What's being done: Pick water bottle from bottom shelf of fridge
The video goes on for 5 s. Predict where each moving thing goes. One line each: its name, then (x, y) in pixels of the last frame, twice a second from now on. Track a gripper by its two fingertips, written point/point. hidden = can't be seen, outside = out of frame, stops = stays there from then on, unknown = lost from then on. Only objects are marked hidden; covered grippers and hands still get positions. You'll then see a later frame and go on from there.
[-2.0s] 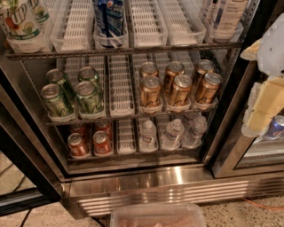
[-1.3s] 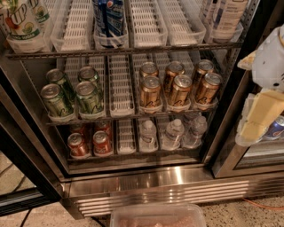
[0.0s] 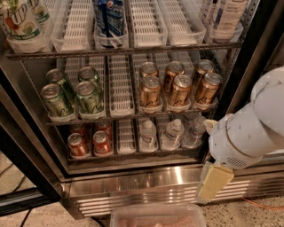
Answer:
robot gripper: (201, 201)/(204, 122) (192, 210)/(199, 134) (181, 217)/(191, 147) (177, 220)/(187, 152) (171, 216)/(186, 154) (164, 208)/(187, 153) (157, 200)/(188, 149) (150, 195)/(186, 147) (144, 192)/(183, 145) (144, 190)/(184, 145) (144, 185)/(185, 143)

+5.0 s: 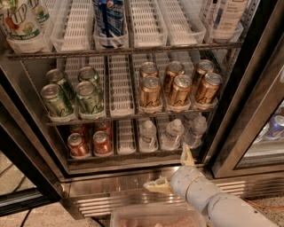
robot gripper: (144, 185)/(185, 143) (145, 178)/(180, 143) (146, 171)/(176, 144) (143, 172)/(175, 143) (138, 171)/(169, 146) (139, 171)/(169, 146) (138, 172)/(170, 145) (139, 170)/(168, 146) (139, 167)/(164, 145) (138, 162)/(161, 142) (138, 155)/(161, 137)

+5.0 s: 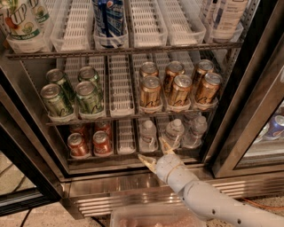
robot gripper: (138, 155)/(161, 137) (137, 153)/(160, 136) (135, 150)/(159, 133) (136, 147)/(159, 131) (137, 145)/(160, 130) (135, 140)/(159, 128) (134, 137)/(158, 126) (136, 137)/(155, 129) (137, 137)/(154, 129) (137, 136)/(154, 129) (138, 133)/(156, 126)

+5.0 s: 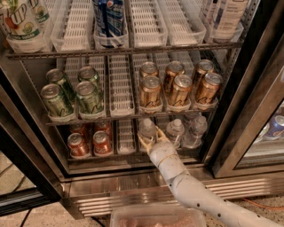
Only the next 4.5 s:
clear water bottle: (147, 133) (149, 134) (150, 138) (151, 140) (153, 142) (156, 141) (158, 141) (157, 143) (155, 149) (154, 153)
robot gripper: (138, 133)/(156, 126) (139, 134)/(157, 126) (140, 140)/(158, 130) (141, 142)/(160, 131) (142, 145)/(162, 133) (146, 146)/(166, 131) (148, 146)/(167, 130) (148, 149)/(166, 130) (148, 155)/(165, 135) (148, 160)/(164, 137)

